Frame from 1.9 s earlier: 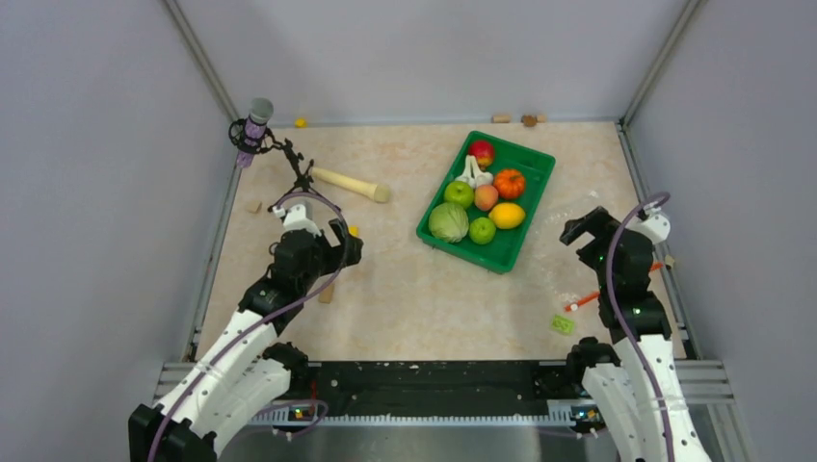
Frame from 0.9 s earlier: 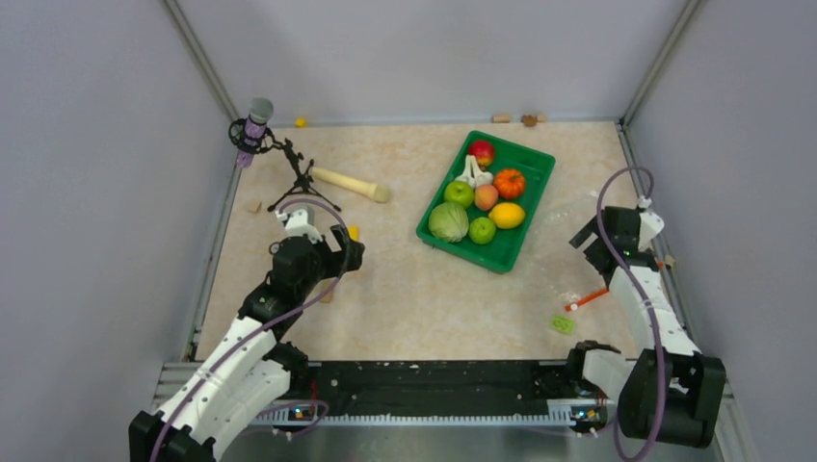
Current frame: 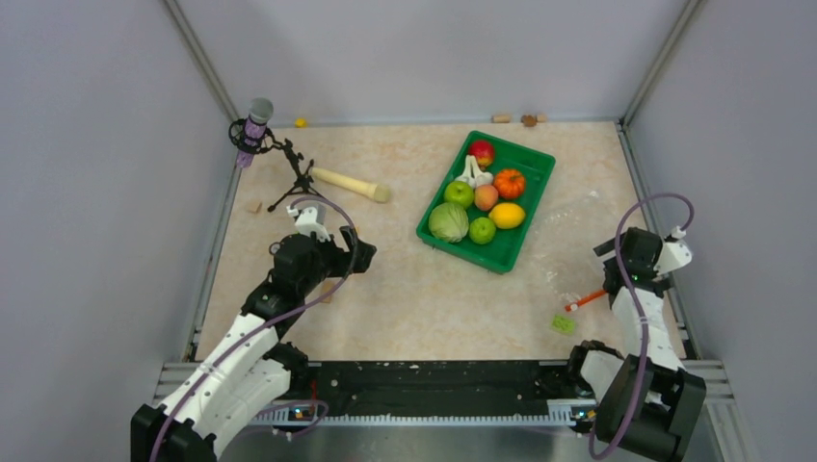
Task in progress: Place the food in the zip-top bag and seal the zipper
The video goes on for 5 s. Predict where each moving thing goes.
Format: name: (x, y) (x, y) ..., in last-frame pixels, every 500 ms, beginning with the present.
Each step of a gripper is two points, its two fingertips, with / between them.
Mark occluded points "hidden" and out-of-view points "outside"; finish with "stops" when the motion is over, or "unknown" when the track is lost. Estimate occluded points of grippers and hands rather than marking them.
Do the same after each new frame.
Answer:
clear zip-top bag with orange zipper: (591, 248) (591, 248) (588, 244) (585, 231) (555, 204) (489, 233) (422, 261) (377, 278) (372, 275) (366, 271) (364, 272)
robot's left gripper: (343, 250)/(374, 247) (344, 251)/(374, 248) (344, 251)/(374, 248) (345, 251)/(375, 249) (341, 250)/(371, 248) (332, 252)/(363, 246) (325, 263)/(356, 257) (359, 270)/(387, 269) (380, 279)/(406, 283) (380, 273)/(401, 276) (389, 271)/(389, 271)
robot's right gripper: (609, 252)/(630, 285) (606, 253)/(625, 284) (616, 269)/(616, 269) (621, 226)/(621, 226) (526, 191)/(526, 191) (417, 228)/(418, 228) (420, 236)/(420, 236) (401, 246)/(401, 247) (403, 244)/(404, 244) (395, 250)/(395, 250) (386, 250)/(397, 257)

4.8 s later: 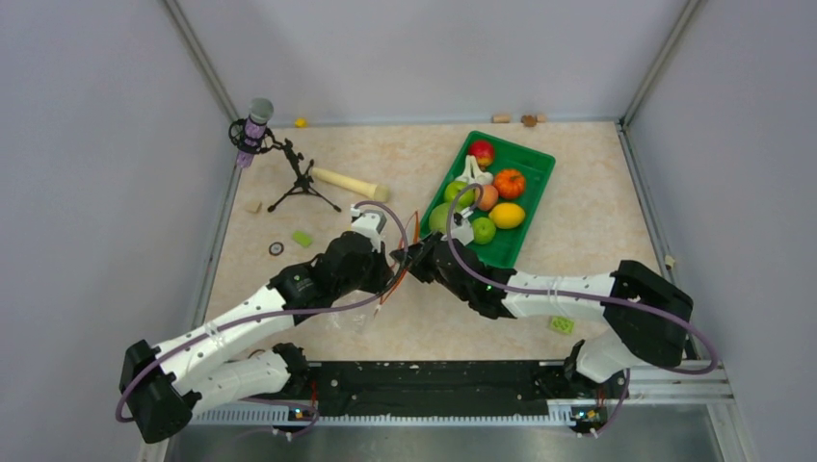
robot's left gripper: (390, 272)/(391, 272) (385, 272)/(385, 272) (382, 274)/(382, 274) (367, 265)/(367, 265) (325, 264)/(325, 264) (361, 269)/(361, 269) stops
robot's right gripper: (391, 253)/(392, 253) (396, 245)/(421, 253) (402, 255)/(427, 259) (401, 269)/(401, 269) (407, 273)/(408, 273) (402, 280)/(415, 276) (391, 261)/(420, 248) (441, 232)/(475, 229) (456, 229)/(492, 233) (435, 221)/(467, 222) (440, 220)/(466, 222)

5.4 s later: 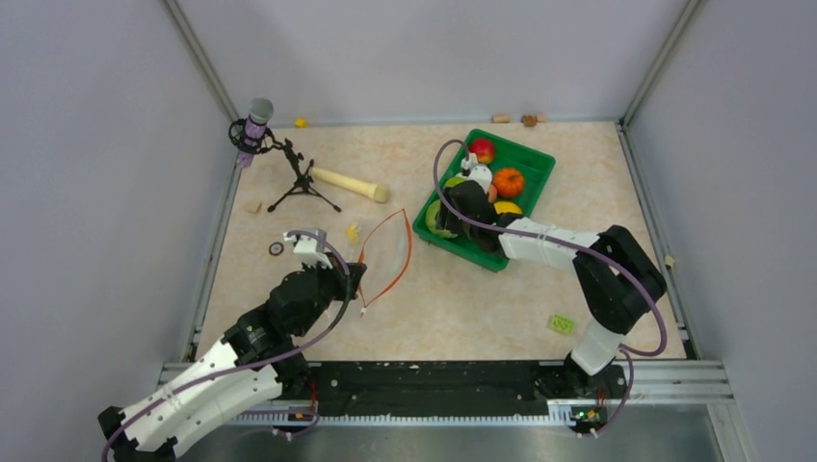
clear zip-top bag with orange zipper: (370, 262) (370, 262) (370, 262) (370, 262) (370, 263) (370, 269) (368, 276) (366, 281) (370, 284) (372, 279) (380, 267)
green cabbage: (446, 219) (457, 215) (452, 213) (411, 234) (394, 257) (396, 253) (392, 252) (384, 257) (365, 282) (359, 283) (380, 288)
robot's left gripper: (363, 265)/(363, 265) (363, 265)/(363, 265) (365, 266)/(365, 266) (365, 266)/(365, 266) (364, 265)/(364, 265) (367, 268)/(367, 268) (382, 275)/(382, 275) (378, 272)/(378, 272) (368, 268)/(368, 268) (362, 262)/(362, 262) (359, 249)/(359, 249)
robot's right gripper: (439, 216)/(460, 218) (452, 214)/(471, 216) (457, 210)/(473, 208) (416, 243)/(422, 232) (401, 259)/(408, 248) (398, 256)/(410, 247) (391, 256)/(406, 248) (379, 256)/(407, 244) (386, 254)/(414, 237) (442, 232)/(480, 230) (468, 226)/(506, 229)

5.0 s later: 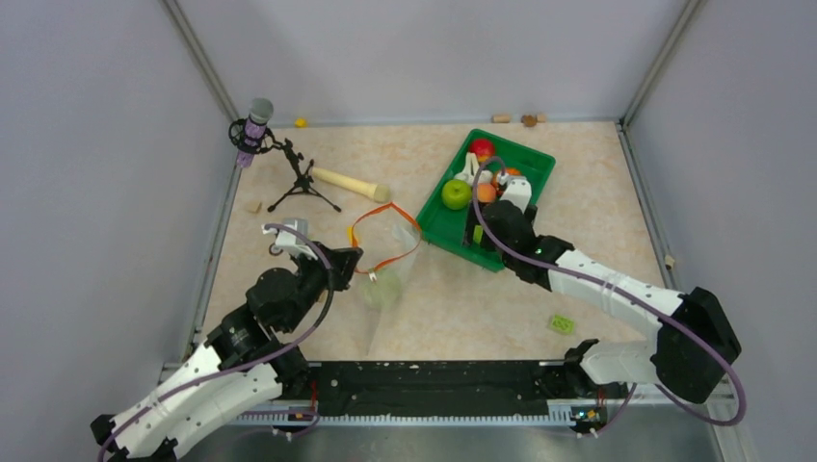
clear zip-top bag with orange zipper: (380, 267) (374, 268) (354, 262) (369, 267) (375, 273) (377, 275) stops
green cabbage: (380, 288) (377, 288) (359, 284) (362, 284) (365, 287) stops
green apple: (484, 232) (484, 232) (484, 232) (484, 232) hidden hidden hidden (414, 264) (404, 262) (394, 264) (391, 281)
robot's left gripper: (359, 249)/(359, 249) (350, 251)/(351, 251) (332, 250)/(332, 250) (362, 255)/(362, 255) (374, 259)/(374, 259) (375, 259)/(375, 259) (377, 261)/(377, 261) stops
robot's right gripper: (468, 226)/(506, 229) (465, 228)/(501, 230) (465, 227)/(500, 231) (466, 225)/(500, 230) (476, 227)/(497, 231) (480, 225)/(502, 229) (463, 220)/(481, 219) (419, 257)/(429, 247) (390, 267)/(402, 256) (379, 267)/(399, 251) (385, 265)/(413, 245)

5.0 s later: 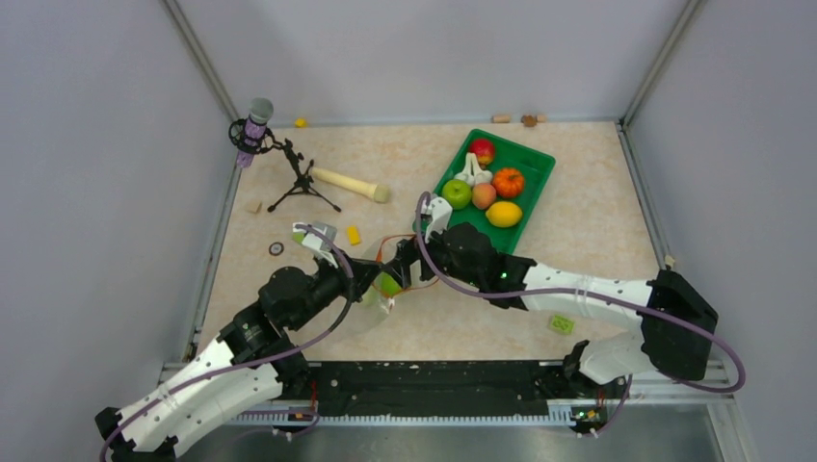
green apple: (456, 194) (456, 194) (456, 194) hidden hidden (452, 198) (442, 206) (432, 215) (406, 239) (391, 247) (379, 257)
robot's left gripper: (382, 264)/(382, 264) (367, 255)/(367, 255) (352, 252)/(352, 252) (357, 254)/(357, 254) stops
robot's right gripper: (383, 266)/(412, 247) (409, 239)/(443, 225) (447, 212)/(483, 215) (443, 213)/(470, 190) (439, 205)/(463, 180) (438, 203)/(459, 185) (452, 199)/(477, 187) (428, 212)/(454, 199) (395, 247)/(412, 223) (379, 258)/(398, 236) (363, 252)/(394, 233)

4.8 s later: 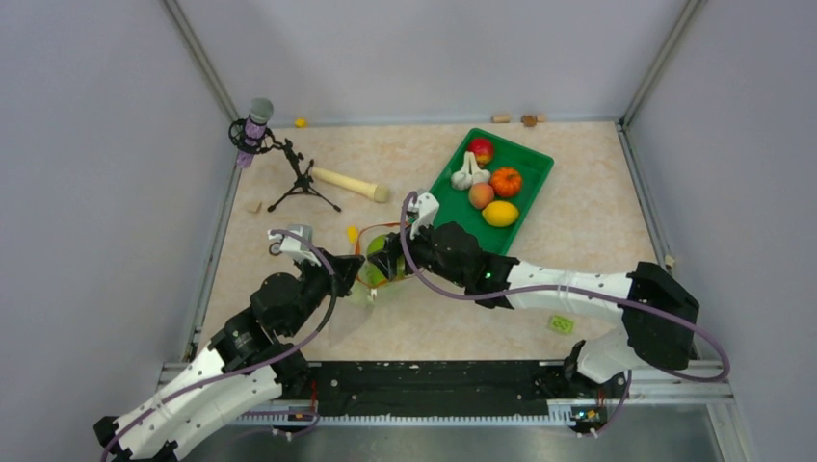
green apple: (382, 251) (375, 266) (371, 269) stops
yellow lemon: (500, 213) (500, 213) (500, 213) (500, 213) hidden hidden hidden hidden (488, 190) (458, 202) (418, 238)
robot's right gripper: (369, 255)/(394, 238) (363, 250)/(394, 232) (380, 243)/(413, 225) (447, 206)/(487, 201) (476, 225)/(504, 198) (489, 233)/(508, 203) (486, 231)/(505, 204) (488, 223)/(504, 206) (482, 209)/(501, 192) (450, 200)/(471, 184) (400, 256)/(414, 235)

